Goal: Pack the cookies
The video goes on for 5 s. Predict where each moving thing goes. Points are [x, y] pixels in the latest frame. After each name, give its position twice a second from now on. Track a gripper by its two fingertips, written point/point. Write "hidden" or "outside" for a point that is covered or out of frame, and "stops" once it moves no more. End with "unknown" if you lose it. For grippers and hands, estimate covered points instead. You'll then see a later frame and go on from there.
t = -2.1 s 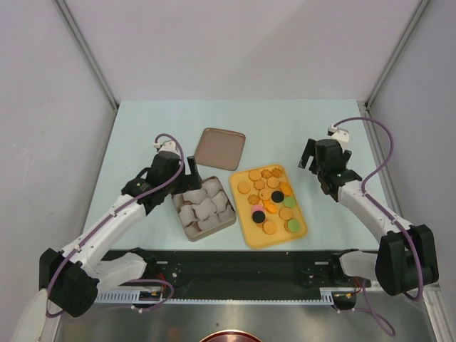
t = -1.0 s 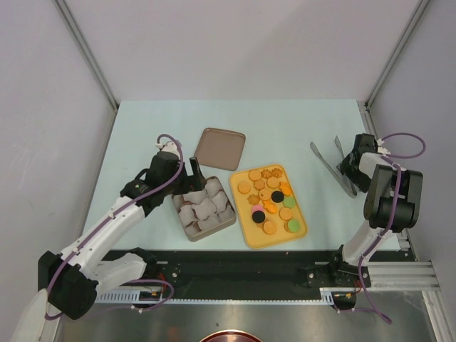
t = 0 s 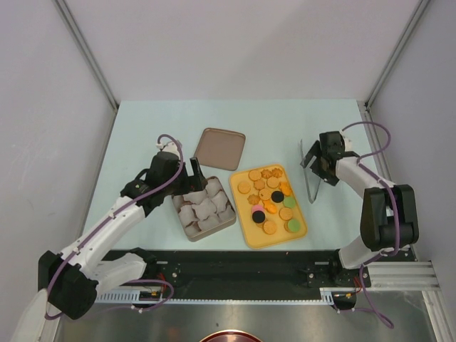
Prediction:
metal tongs: [312, 171] [312, 171] [313, 170] [313, 170] [313, 169] [311, 174] [304, 168] [295, 171] [290, 180] [290, 184] [302, 175]
robot's left gripper: [183, 185]/[206, 181] [183, 186]/[206, 182] [185, 186]/[208, 182] [185, 186]/[208, 183] [185, 187]/[208, 183] [185, 187]/[208, 183] [185, 188]/[208, 184] [196, 190]/[216, 186] [193, 187]/[214, 183] [191, 191]/[212, 188] [191, 192]/[212, 189]
robot's right gripper: [305, 167]/[325, 179] [303, 167]/[326, 171] [303, 170]/[326, 173] [301, 165]/[322, 169] [309, 165]/[318, 167] [309, 171]/[313, 172] [297, 162]/[300, 164] [293, 166]/[296, 167] [284, 178]/[292, 178] [285, 183]/[296, 182] [298, 177]/[298, 177]

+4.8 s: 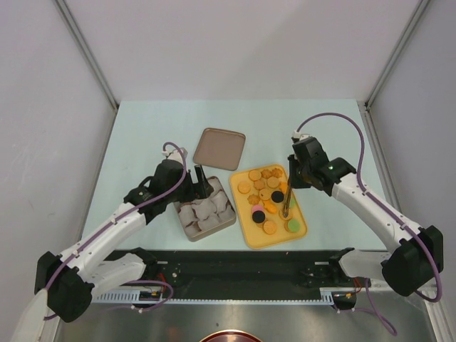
metal tongs: [290, 187] [322, 156] [318, 159] [314, 158] [312, 160] [307, 163] [306, 164] [306, 164] [303, 163] [298, 160] [292, 181]
robot's left gripper: [191, 192]/[212, 189] [194, 192]/[215, 189] [194, 189]/[215, 187] [192, 190]/[213, 188] [192, 191]/[213, 189] [192, 193]/[213, 191] [192, 193]/[213, 191] [191, 195]/[212, 193] [191, 195]/[212, 192] [195, 198]/[215, 195] [200, 199]/[220, 197]
robot's right gripper: [290, 183]/[293, 183] [327, 151]/[327, 151] [323, 158]/[323, 158] [315, 159]/[317, 159] [309, 162]/[318, 165] [300, 163]/[318, 169] [295, 166]/[315, 174] [303, 169]/[311, 172] [304, 171]/[307, 172] [295, 163]/[299, 163] [290, 186]/[294, 185]

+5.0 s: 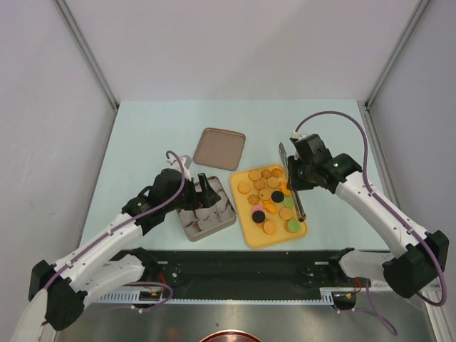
metal tongs: [292, 182] [287, 202] [281, 215] [278, 229] [276, 232] [273, 228] [261, 217] [240, 207] [227, 212] [223, 216] [223, 215]
black round cookie: [259, 217] [259, 217] [259, 217] [259, 217] [258, 216] [256, 209] [244, 197] [221, 190] [207, 200] [203, 207] [203, 211]
robot's left gripper: [200, 199]/[219, 197] [198, 200]/[218, 198] [196, 202]/[216, 199] [196, 203]/[216, 200] [196, 203]/[216, 200] [196, 203]/[216, 200] [190, 203]/[211, 200] [160, 199]/[184, 190] [149, 203]/[172, 191] [152, 203]/[175, 191] [153, 203]/[176, 191]
robot's right gripper: [289, 186]/[293, 186] [282, 206]/[292, 204] [275, 218]/[286, 216] [273, 235]/[287, 231] [270, 237]/[284, 233] [270, 236]/[279, 233] [264, 216]/[273, 213] [238, 210]/[247, 206] [223, 217]/[231, 213] [221, 221]/[229, 216] [219, 224]/[232, 215]

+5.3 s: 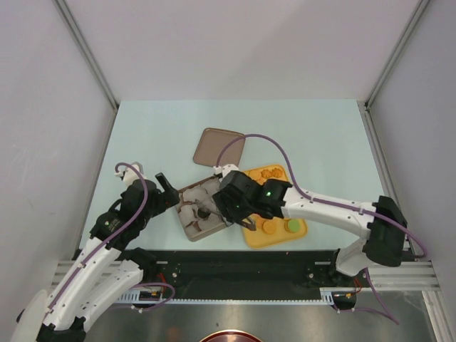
metal tongs: [224, 214] [268, 209] [277, 204] [263, 199] [258, 197] [257, 197] [257, 190] [246, 188] [227, 196] [219, 198] [220, 195]
orange round cookie: hidden [244, 187] [244, 187] [244, 187] [244, 187] [244, 187] [243, 178] [231, 175] [211, 183] [202, 189] [197, 193]
robot's left gripper: [153, 203]/[176, 191] [160, 201]/[182, 191] [166, 201]/[188, 191] [166, 201]/[188, 191] [166, 202]/[188, 192] [166, 202]/[188, 193] [166, 202]/[188, 193] [164, 202]/[186, 192] [161, 202]/[183, 192] stops
robot's right gripper: [224, 218]/[238, 209] [275, 201]/[291, 198] [277, 210]/[292, 207] [257, 204]/[271, 200] [252, 200]/[265, 195] [253, 202]/[264, 198] [257, 201]/[265, 198] [243, 186]/[252, 183] [223, 201]/[230, 197] [214, 202]/[221, 197] [210, 202]/[222, 195]

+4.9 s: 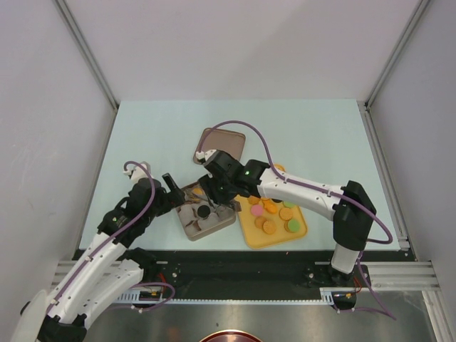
metal tongs: [214, 199] [238, 181] [272, 192] [272, 188] [268, 186] [267, 185] [252, 176] [234, 188] [232, 191] [230, 192] [229, 186]
orange round cookie: hidden hidden [254, 175] [254, 175] [254, 175] [253, 173] [238, 161] [218, 176] [214, 181] [213, 183] [212, 188]
robot's right gripper: [211, 203]/[222, 196] [229, 186]/[242, 179] [269, 198]/[283, 194] [266, 194]/[279, 190] [263, 190]/[275, 187] [265, 191]/[274, 189] [249, 176]/[258, 172] [232, 193]/[240, 188] [230, 195]/[238, 191] [228, 195]/[236, 190] [224, 191]/[237, 184]

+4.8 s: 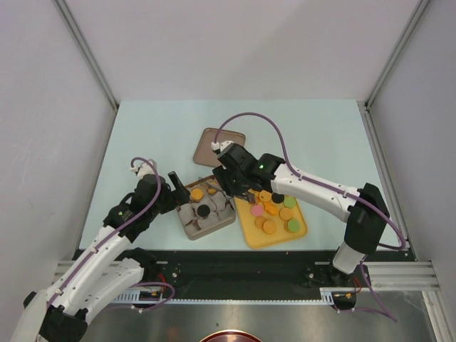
metal tongs: [228, 189] [240, 186] [276, 198] [288, 202] [293, 207] [294, 211] [294, 213] [294, 217] [292, 212] [278, 200] [257, 199]
black round cookie: [277, 197] [277, 197] hidden [277, 197] [277, 197] [277, 197] [279, 196] [279, 196] [278, 195] [260, 185] [239, 186]
robot's left gripper: [165, 201]/[187, 192] [165, 201]/[187, 192] [170, 202]/[192, 192] [173, 201]/[195, 192] [175, 201]/[196, 192] [175, 202]/[197, 193] [175, 202]/[197, 193] [175, 202]/[197, 193] [175, 202]/[197, 194] [174, 202]/[195, 193] [170, 202]/[192, 192]
robot's right gripper: [225, 193]/[237, 187] [236, 184]/[250, 177] [273, 204]/[287, 200] [283, 204]/[297, 201] [288, 211]/[301, 208] [288, 215]/[302, 212] [287, 215]/[299, 213] [288, 221]/[300, 219] [288, 215]/[298, 213] [281, 197]/[290, 194] [246, 203]/[254, 199]

